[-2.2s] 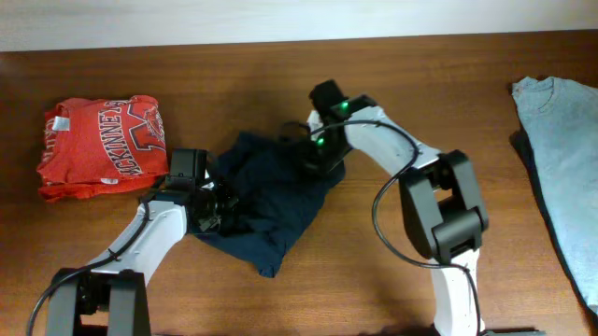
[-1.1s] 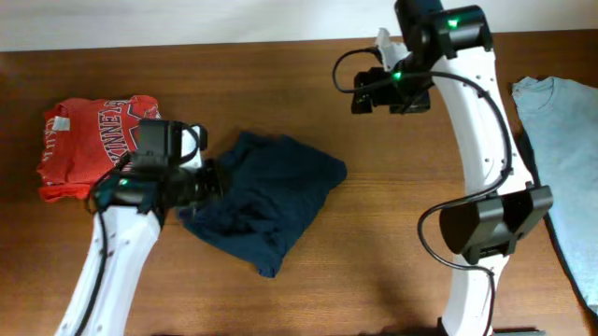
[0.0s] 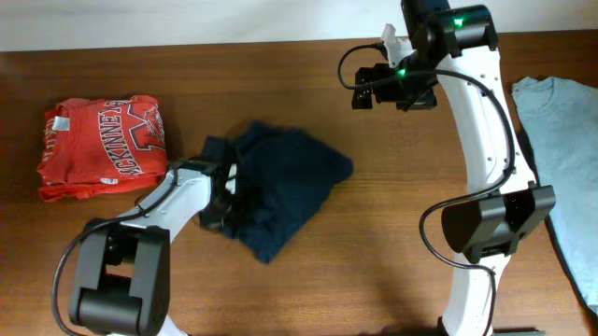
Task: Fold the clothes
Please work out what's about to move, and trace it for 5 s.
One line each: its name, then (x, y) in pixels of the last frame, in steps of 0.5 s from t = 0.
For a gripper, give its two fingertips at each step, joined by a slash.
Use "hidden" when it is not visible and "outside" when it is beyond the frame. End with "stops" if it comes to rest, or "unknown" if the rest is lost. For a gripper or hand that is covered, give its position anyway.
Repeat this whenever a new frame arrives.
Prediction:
navy blue garment: (277, 187) (273, 156) (270, 151) (268, 147) (259, 131) (251, 118) (251, 118) (254, 118) (269, 122) (284, 126) (293, 129)
robot's left gripper: (238, 223)/(238, 223) (210, 134)/(212, 134) (212, 138)/(245, 137) (230, 187)/(255, 186) (194, 134)/(224, 136) (207, 152)/(239, 148) (172, 120)/(206, 111) (175, 137)/(209, 127) (179, 153)/(212, 141) (193, 173)/(221, 162) (190, 170)/(218, 158)
robot's right gripper: (355, 105)/(397, 106) (354, 103)/(397, 103) (359, 100)/(401, 101) (359, 103)/(402, 104) (359, 101)/(402, 103) (347, 71)/(388, 64) (266, 79)/(299, 62) (271, 117)/(302, 105) (309, 140)/(345, 138) (307, 107)/(320, 103) (305, 121)/(326, 113)

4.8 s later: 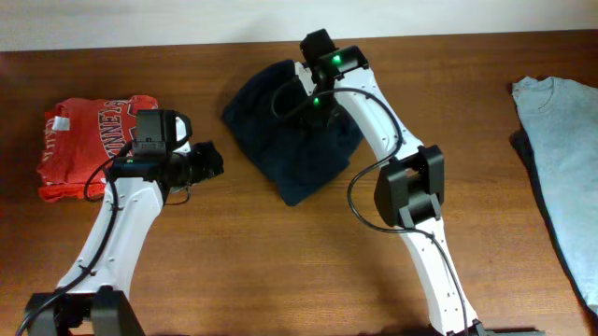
navy blue garment: (292, 129) (294, 129) (294, 129) (295, 115) (304, 105) (318, 97) (318, 97) (318, 97) (325, 96) (329, 94) (311, 96)
robot's left gripper: (192, 171)/(221, 160) (173, 170)/(200, 156) (170, 170)/(197, 156) (170, 170)/(197, 156) (171, 172)/(198, 157) (186, 149)/(213, 138) (260, 105)/(276, 98) (265, 121)/(282, 109) (271, 119)/(291, 109) (320, 118)/(320, 118) (288, 115)/(288, 115)
robot's right gripper: (302, 125)/(328, 114) (298, 113)/(315, 105) (308, 120)/(308, 120) (293, 70)/(293, 70) (326, 72)/(326, 72) (353, 85)/(391, 83) (379, 75)/(416, 81) (379, 75)/(416, 81) (379, 76)/(416, 82) (379, 81)/(417, 87) (388, 79)/(425, 86)

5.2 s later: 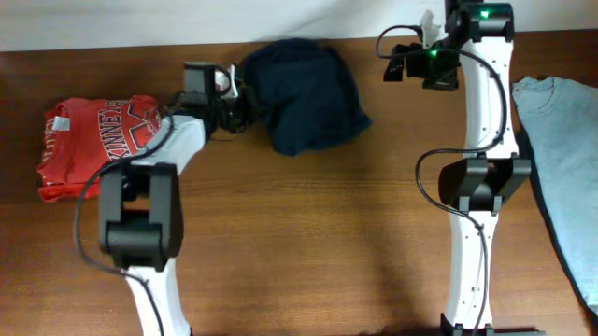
navy blue garment: (304, 96) (293, 99) (289, 105) (289, 105) (279, 108) (272, 110) (272, 110) (272, 110) (272, 110) (274, 112) (299, 114)
robot's left gripper: (275, 108)/(275, 108) (241, 124)/(255, 114) (235, 125)/(255, 113) (232, 113)/(254, 103) (233, 109)/(255, 100) (259, 105)/(276, 102) (221, 97)/(236, 90) (211, 101)/(226, 92) (203, 104)/(217, 95) (200, 110)/(215, 100) (201, 111)/(215, 101)
robot's right gripper: (385, 78)/(422, 85) (341, 86)/(374, 89) (336, 92)/(367, 91) (323, 106)/(351, 103) (295, 129)/(324, 128) (315, 122)/(341, 126) (309, 107)/(337, 109) (278, 106)/(307, 101) (279, 107)/(307, 105) (281, 108)/(286, 108) (329, 102)/(329, 102)

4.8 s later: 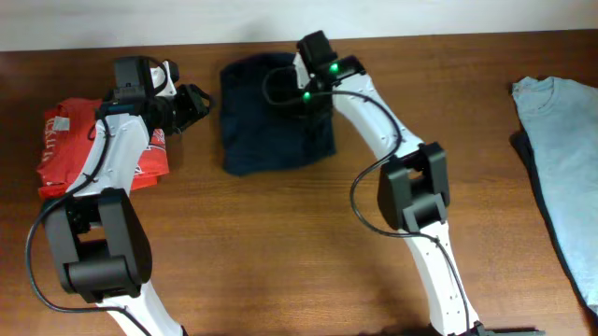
navy blue garment: (278, 114) (331, 115) (331, 115) (331, 115) (319, 118) (288, 125) (282, 126) stops
robot's left gripper: (201, 111)/(215, 101) (201, 112)/(215, 102) (227, 123)/(242, 115) (231, 119)/(247, 111) (210, 133)/(223, 122) (202, 135)/(216, 124) (215, 139)/(228, 131) (215, 136)/(228, 129) (215, 135)/(227, 128) (214, 137)/(226, 129) (225, 138)/(237, 131)
robot's right gripper: (293, 113)/(293, 113) (351, 99)/(351, 99) (362, 79)/(401, 83) (371, 95)/(407, 98) (332, 117)/(365, 119) (298, 126)/(335, 133) (332, 116)/(334, 116) (302, 101)/(302, 101) (299, 105)/(299, 105) (308, 124)/(308, 124) (308, 124)/(308, 124)

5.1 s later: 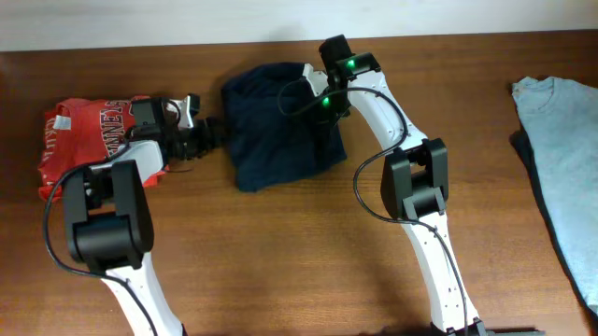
navy blue garment: (282, 126) (284, 126) (292, 124) (289, 117) (224, 92) (122, 82) (102, 112) (87, 137) (90, 146) (81, 149) (80, 150)
robot's left gripper: (225, 138)/(239, 130) (254, 125)/(266, 120) (281, 122)/(281, 122) (287, 114)/(287, 114) (220, 76)/(221, 75) (103, 69)/(104, 68) (76, 92)/(77, 90) (63, 165)/(69, 136) (68, 204)/(80, 159) (1, 240)/(3, 190) (25, 215)/(46, 170)
robot's right gripper: (308, 124)/(308, 124) (308, 124)/(308, 124) (310, 123)/(310, 123) (331, 100)/(365, 100) (355, 87)/(390, 90) (352, 87)/(386, 90) (349, 87)/(383, 91) (348, 87)/(382, 91) (339, 90)/(373, 92) stops

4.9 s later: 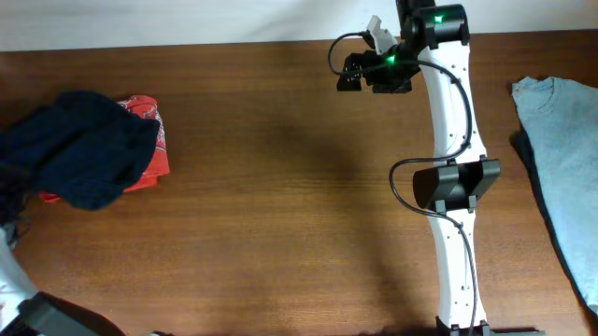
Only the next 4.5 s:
navy blue garment: (79, 149) (84, 152) (84, 147) (89, 147) (89, 148) (89, 147) (88, 152) (87, 164) stops
robot's left gripper: (13, 223)/(27, 175) (33, 223)/(61, 180) (31, 196)/(61, 157) (38, 175)/(73, 146) (47, 165)/(64, 152) (38, 172)/(74, 144) (55, 153)/(55, 153) (39, 165)/(74, 138) (65, 145)/(105, 128) (75, 130)/(127, 127)

